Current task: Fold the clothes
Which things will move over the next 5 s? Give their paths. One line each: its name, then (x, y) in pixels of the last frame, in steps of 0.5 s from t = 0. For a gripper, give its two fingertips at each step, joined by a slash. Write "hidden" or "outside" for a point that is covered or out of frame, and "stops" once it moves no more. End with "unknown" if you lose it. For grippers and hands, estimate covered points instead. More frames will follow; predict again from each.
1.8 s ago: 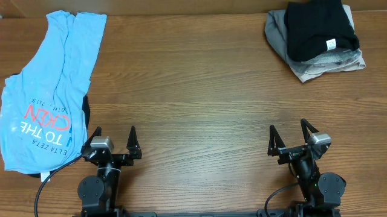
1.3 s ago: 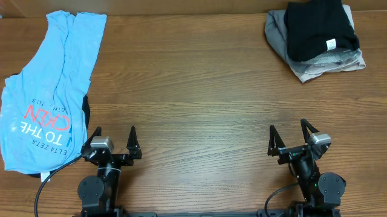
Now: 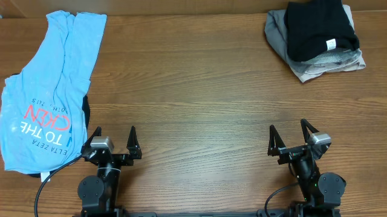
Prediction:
robot's left gripper: (101, 130)/(132, 128) (101, 130)/(132, 128) (101, 130)/(132, 128) (100, 130)/(131, 128) (103, 133)/(134, 133) (91, 128)/(126, 127) (92, 116)/(126, 112) (64, 129)/(92, 119) (73, 132)/(81, 129) (76, 139)/(89, 134) (78, 141)/(89, 137)
robot's right gripper: (271, 126)/(301, 120) (271, 126)/(301, 120) (271, 126)/(301, 120) (271, 126)/(301, 120) (270, 126)/(300, 117) (278, 106)/(310, 97) (271, 77)/(298, 74) (256, 84)/(277, 81) (255, 86)/(275, 84) stops

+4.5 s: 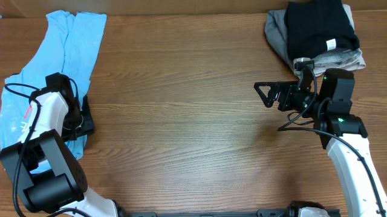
light blue printed T-shirt: (51, 99) (51, 99) (52, 94) (52, 88) (57, 80) (78, 65) (109, 46) (140, 54) (170, 68) (192, 78) (190, 78)
crumpled black garment: (53, 101) (53, 101) (55, 98) (57, 95) (58, 92) (60, 89) stops
robot's left gripper: (76, 139)/(89, 134) (78, 141)/(89, 137) (81, 141)/(86, 139) (83, 141)/(83, 140) (93, 88)/(93, 88) (99, 52)/(100, 52) outside outside outside outside outside
robot's right gripper: (255, 86)/(275, 84) (255, 86)/(275, 84) (256, 86)/(276, 85) (257, 85)/(278, 84) (258, 84)/(277, 83) (257, 84)/(276, 83) (256, 84)/(274, 84) (245, 83)/(264, 77) (230, 83)/(245, 76) (223, 88)/(235, 75) (213, 91)/(223, 77)

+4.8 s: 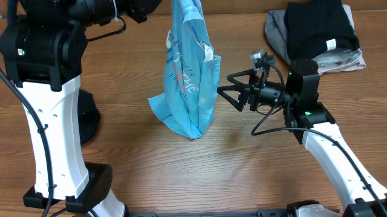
light blue printed T-shirt: (190, 78) (190, 78) (182, 81) (185, 80) (186, 80) (189, 80) (203, 75) (227, 83) (273, 104) (267, 93) (267, 93)
robot's left gripper: outside outside outside outside (174, 2)/(174, 2) (155, 6)/(155, 6) (130, 19)/(130, 19) (91, 13)/(92, 13) outside (94, 36)/(94, 36) (162, 54)/(162, 54)
robot's right gripper: (218, 90)/(227, 77) (212, 85)/(219, 78) (222, 74)/(222, 73) (206, 81)/(216, 70) (202, 78)/(203, 76) (220, 74)/(220, 74) (255, 64)/(255, 64) (298, 33)/(298, 33) (321, 43)/(321, 43) (301, 37)/(301, 37) (299, 33)/(299, 33)

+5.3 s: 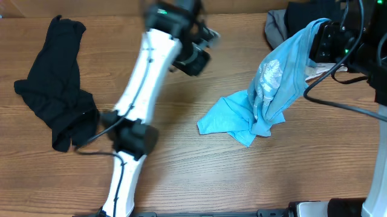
light blue printed T-shirt: (266, 93) (266, 93) (265, 93) (263, 92) (264, 90) (263, 84) (245, 69) (223, 55) (218, 83) (224, 101) (216, 83)
robot's left gripper: (200, 77)/(200, 77) (216, 95)/(219, 98) (220, 91)/(229, 100) (225, 91)/(232, 100) (227, 97)/(234, 107) (212, 100)/(212, 100) (144, 45)/(144, 45) (104, 31)/(104, 31) (56, 53)/(56, 53) (87, 63)/(87, 63) (131, 74)/(132, 74)
robot's right gripper: (311, 33)/(311, 33) (310, 33)/(310, 33) (308, 33)/(308, 33) (305, 33)/(305, 33) (309, 27)/(309, 27) (310, 27)/(310, 27) (321, 27)/(322, 27) (309, 24)/(309, 24) (349, 65)/(350, 65) (321, 38)/(322, 38) (278, 35)/(279, 35)

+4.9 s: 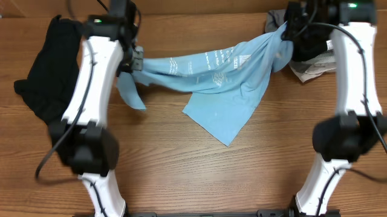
robot's left gripper: (127, 70)/(127, 70) (122, 73)/(149, 75) (97, 46)/(134, 46) (122, 65)/(159, 68) (129, 89)/(158, 84) (121, 106)/(140, 96) (130, 97)/(137, 94) (135, 101)/(139, 99) (130, 101)/(134, 99) (139, 94)/(148, 91) (143, 93)/(148, 91)
robot's right gripper: (283, 35)/(283, 35) (264, 27)/(288, 31) (277, 28)/(305, 35) (277, 52)/(304, 60) (247, 72)/(269, 78) (244, 77)/(265, 82) (243, 75)/(265, 80) stops

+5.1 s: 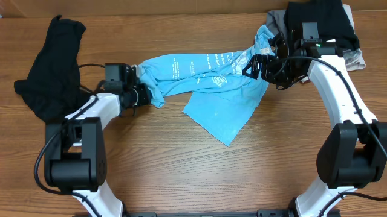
light blue printed T-shirt: (218, 85) (218, 85) (214, 86) (210, 89) (210, 89) (210, 89) (210, 89) (210, 89) (210, 89) (206, 87) (201, 82)
robot's left gripper: (146, 95)/(151, 93) (151, 92)/(151, 92) (129, 94)/(129, 94) (108, 102)/(108, 102) (108, 96)/(138, 98) (116, 108)/(141, 111) (124, 117)/(133, 118) (119, 104)/(133, 105) (127, 116)/(127, 116) (109, 90)/(109, 90) (102, 60)/(103, 60)
robot's right gripper: (243, 73)/(265, 79) (243, 73)/(265, 79) (243, 74)/(265, 80) (245, 91)/(266, 99) (238, 91)/(262, 95) (240, 85)/(264, 90) (240, 85)/(264, 89) (240, 84)/(264, 88) (240, 84)/(264, 88) (241, 91)/(265, 97) (253, 98)/(279, 103)

